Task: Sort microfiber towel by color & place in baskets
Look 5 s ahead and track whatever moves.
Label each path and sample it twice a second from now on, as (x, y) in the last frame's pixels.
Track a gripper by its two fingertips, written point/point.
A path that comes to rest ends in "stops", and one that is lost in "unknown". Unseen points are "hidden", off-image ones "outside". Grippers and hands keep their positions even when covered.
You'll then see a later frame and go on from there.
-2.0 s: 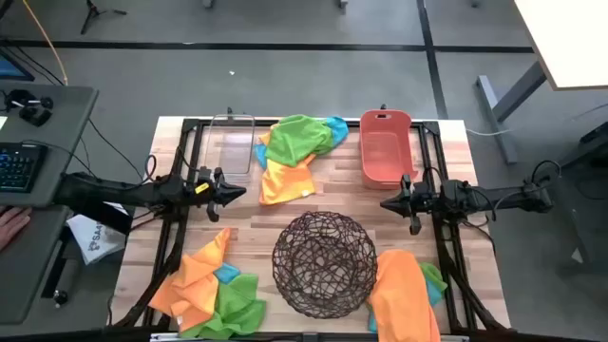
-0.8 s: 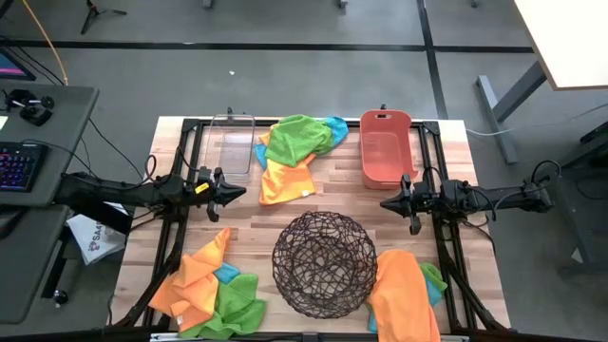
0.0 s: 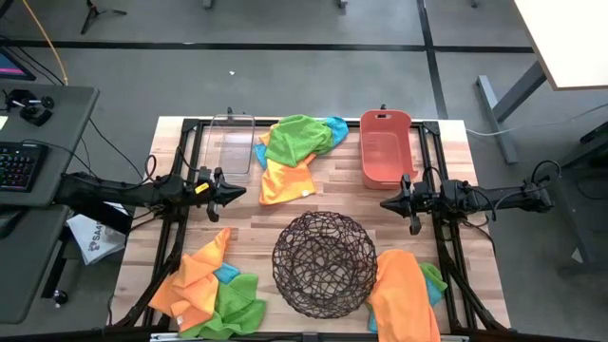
robot's left gripper: (246, 191)/(246, 191) (246, 191)/(246, 191) (246, 190)/(246, 190) (232, 142)/(232, 142) (262, 152)/(264, 154) (270, 165)/(277, 173) (270, 168)/(276, 177) (270, 169)/(276, 178) (268, 169)/(273, 179) (268, 172)/(272, 182) (273, 181)/(273, 181)

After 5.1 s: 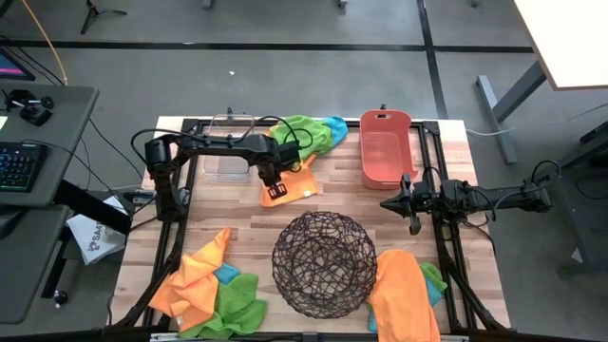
orange microfiber towel: (288, 173) (284, 152) (242, 115) (233, 135) (233, 133) (235, 126) (226, 150) (231, 151) stops
robot's left gripper: (272, 181)/(272, 181) (270, 132)/(271, 132) (213, 88)/(213, 88) (216, 113)/(216, 113) (258, 107)/(258, 107) (205, 108)/(205, 108) (233, 143)/(233, 143) (226, 148)/(228, 149) (231, 137)/(239, 144) (264, 142)/(266, 147) (265, 148)/(263, 152)
robot's right gripper: (380, 205)/(380, 205) (380, 205)/(380, 205) (380, 205)/(380, 205) (380, 205)/(380, 205) (380, 205)/(380, 205) (380, 205)/(380, 205) (380, 205)/(380, 205) (380, 205)/(380, 205) (380, 205)/(380, 205) (387, 195)/(387, 195) (438, 165)/(438, 165)

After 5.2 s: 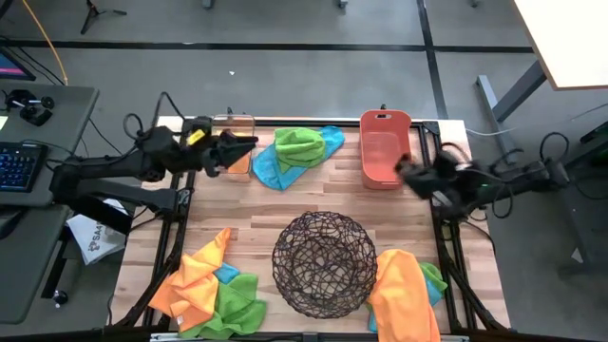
orange microfiber towel: (403, 299) (403, 299) (403, 299) (403, 299) (404, 298) (372, 189) (304, 171) (246, 155) (231, 148) (241, 138) (249, 143)
robot's left gripper: (257, 138)/(254, 143) (215, 132)/(210, 140) (192, 136)/(186, 144) (192, 137)/(186, 144) (192, 135)/(186, 142) (190, 128)/(186, 135) (172, 108)/(168, 119) stops
robot's right gripper: (397, 179)/(397, 179) (385, 248)/(385, 247) (405, 256)/(418, 250) (402, 259)/(412, 255) (414, 260)/(414, 260) (387, 183)/(387, 183) (295, 158)/(295, 158) (252, 130)/(252, 130) (231, 115)/(231, 115) (236, 93)/(236, 93) (223, 143)/(223, 143)

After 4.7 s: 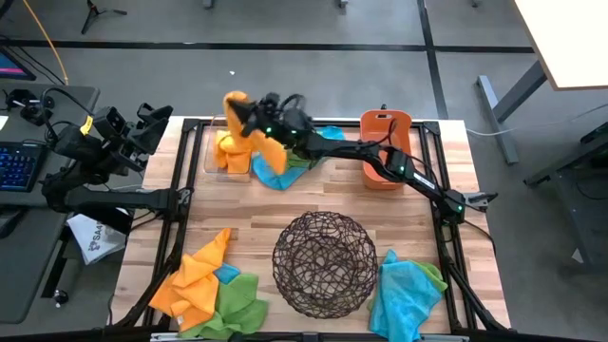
orange microfiber towel: (252, 133) (247, 149) (243, 152) (243, 152) (243, 152) (243, 152) (243, 152) (243, 152) (241, 154) (226, 150) (227, 151)
robot's left gripper: (174, 108)/(169, 119) (174, 108)/(170, 118) (182, 113)/(178, 122) (233, 139)/(236, 146) (258, 164)/(264, 174) (257, 162)/(260, 174) (256, 160)/(258, 171) (259, 158)/(259, 167) (254, 145)/(254, 145) (205, 111)/(205, 111) (234, 124)/(234, 124)
robot's right gripper: (229, 99)/(229, 99) (224, 152)/(225, 151) (221, 145)/(226, 140) (282, 140)/(288, 126) (329, 147)/(338, 129) (364, 157)/(378, 143) (366, 179)/(380, 170) (361, 179)/(374, 169) (361, 179)/(374, 169) (360, 178)/(373, 167) (359, 174)/(373, 165)

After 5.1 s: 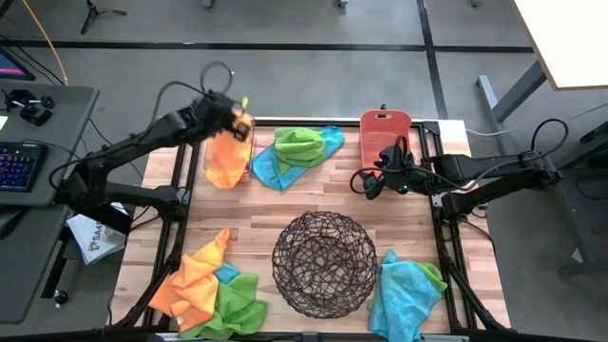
orange microfiber towel: (228, 152) (229, 118) (232, 143) (232, 151) stops
orange microfiber towel: (191, 284) (191, 284) (191, 284) (191, 284) (191, 284) (191, 284) (191, 284) (191, 284) (191, 284) (191, 284) (196, 272)
robot's left gripper: (232, 111)/(232, 111) (215, 80)/(215, 80) (221, 139)/(221, 139) (225, 133)/(225, 133) (220, 154)/(221, 155) (226, 136)/(229, 144) (219, 135)/(227, 144) (205, 200)/(213, 207) (199, 260)/(202, 272) (199, 262)/(201, 275) (208, 258)/(208, 259)

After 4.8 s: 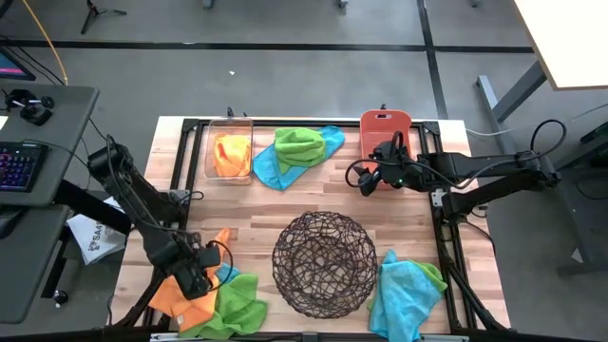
orange microfiber towel: (191, 284) (204, 254) (255, 118) (218, 107) (219, 126) (231, 131) (234, 124) (234, 123) (222, 135) (218, 138) (227, 143)
robot's left gripper: (203, 267)/(204, 274) (225, 194)/(225, 194) (218, 76)/(218, 76) (175, 68)/(175, 68) (215, 85)/(215, 85) (240, 93)/(240, 93) (246, 81)/(246, 81) (232, 94)/(232, 94) (186, 130)/(186, 130) (174, 121)/(174, 121) (214, 121)/(214, 121)
robot's right gripper: (354, 168)/(368, 157) (353, 162)/(365, 149) (358, 147)/(368, 133) (356, 148)/(367, 135) (356, 150)/(367, 136) (357, 153)/(368, 138) (358, 152)/(369, 138) (359, 149)/(371, 137) stops

